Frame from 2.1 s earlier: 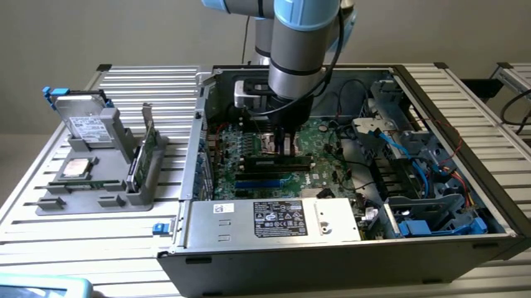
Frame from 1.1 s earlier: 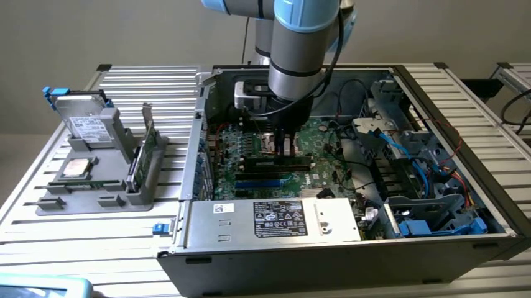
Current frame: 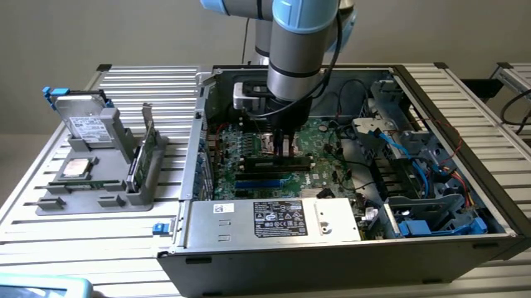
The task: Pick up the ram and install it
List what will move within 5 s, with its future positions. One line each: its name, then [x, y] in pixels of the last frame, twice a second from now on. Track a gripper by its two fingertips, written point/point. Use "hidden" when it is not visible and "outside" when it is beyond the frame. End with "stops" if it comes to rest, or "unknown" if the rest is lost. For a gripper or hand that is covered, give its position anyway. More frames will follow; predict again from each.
gripper: [277, 159]/[277, 161] [277, 160]/[277, 161] [277, 160]/[277, 161] [277, 159]/[277, 163] [277, 155]/[278, 165] [277, 149]/[278, 158] [278, 141]/[279, 150] stops

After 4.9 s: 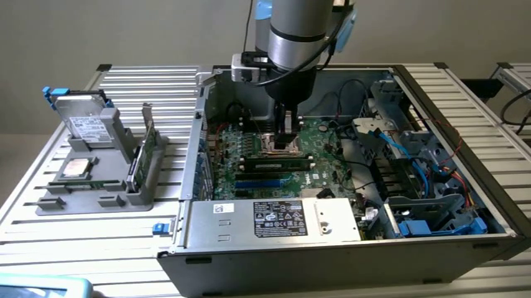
gripper: [278, 139]/[279, 147] [279, 142]/[279, 143] [279, 143]/[279, 143] [280, 145]/[280, 145] [283, 148]/[283, 148] [285, 151]/[285, 151] [288, 154]/[288, 154] [290, 156]/[290, 156] stops

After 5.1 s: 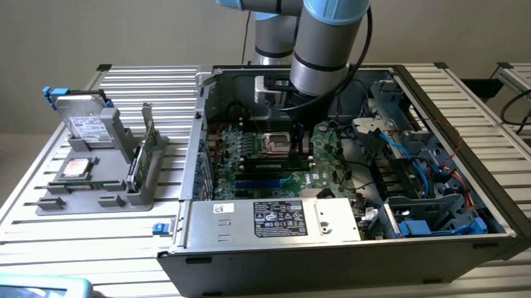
gripper: [292, 157]/[292, 157] [286, 155]/[286, 155] [279, 155]/[279, 155] [271, 156]/[271, 156] [265, 157]/[265, 157] [260, 157]/[260, 158] [259, 159]/[259, 159] [259, 158]/[259, 159] [260, 151]/[260, 151] [263, 143]/[263, 143] [271, 135]/[271, 136]

